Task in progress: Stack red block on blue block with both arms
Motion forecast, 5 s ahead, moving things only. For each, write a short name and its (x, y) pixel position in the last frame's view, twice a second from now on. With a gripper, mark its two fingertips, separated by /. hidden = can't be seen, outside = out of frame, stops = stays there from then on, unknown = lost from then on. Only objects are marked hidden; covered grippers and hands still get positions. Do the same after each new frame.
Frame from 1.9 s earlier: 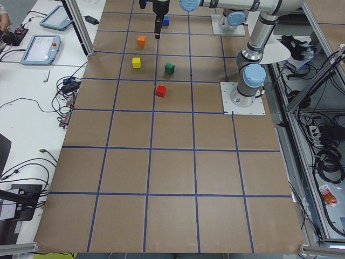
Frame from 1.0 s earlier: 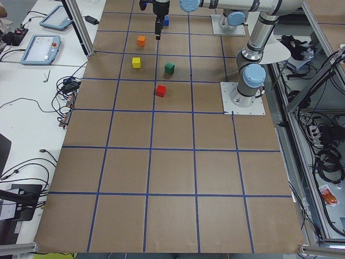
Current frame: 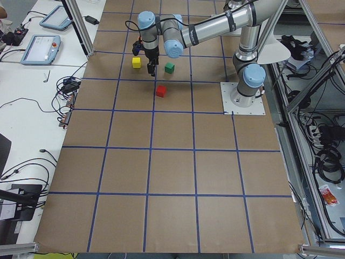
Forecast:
red block: (161, 91) (161, 91) (161, 91) (158, 86) (154, 76) (157, 59) (159, 48) (159, 50) stops
robot's left gripper: (154, 75)/(157, 64) (156, 89)/(160, 78) (160, 96)/(163, 85) (158, 94)/(160, 88) (151, 76)/(153, 70) (153, 54)/(155, 49) (160, 51)/(160, 46) (158, 54)/(160, 48) (152, 47)/(154, 38) (148, 45)/(153, 36) (157, 41)/(161, 31)
robot's right gripper: outside outside outside outside outside outside outside outside outside (162, 1)/outside (157, 11)/(159, 4)

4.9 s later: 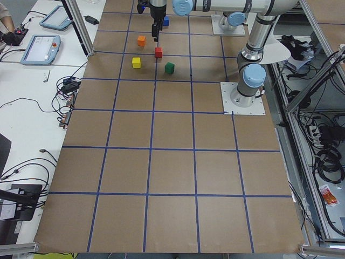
robot's right gripper: (157, 9)/(160, 2) (155, 20)/(156, 13) (155, 34)/(157, 27) (156, 46)/(158, 38) (158, 53)/(159, 45) (161, 56)/(161, 48) (160, 56)/(161, 51) (158, 47)/(158, 42) (157, 23)/(158, 19) (159, 12)/(161, 8) (164, 11)/(164, 7)

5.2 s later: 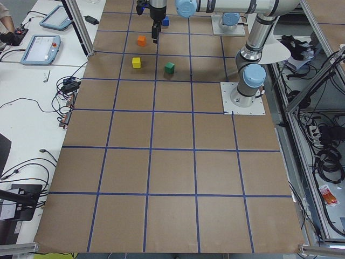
robot's right gripper: (165, 11)/(165, 8) (166, 15)/(166, 11) (167, 16)/(166, 13) (167, 17)/(166, 13) (169, 17)/(168, 14) (169, 17)/(168, 14) (169, 17)/(168, 14) (169, 17)/(168, 12) (164, 11)/(163, 4) outside outside

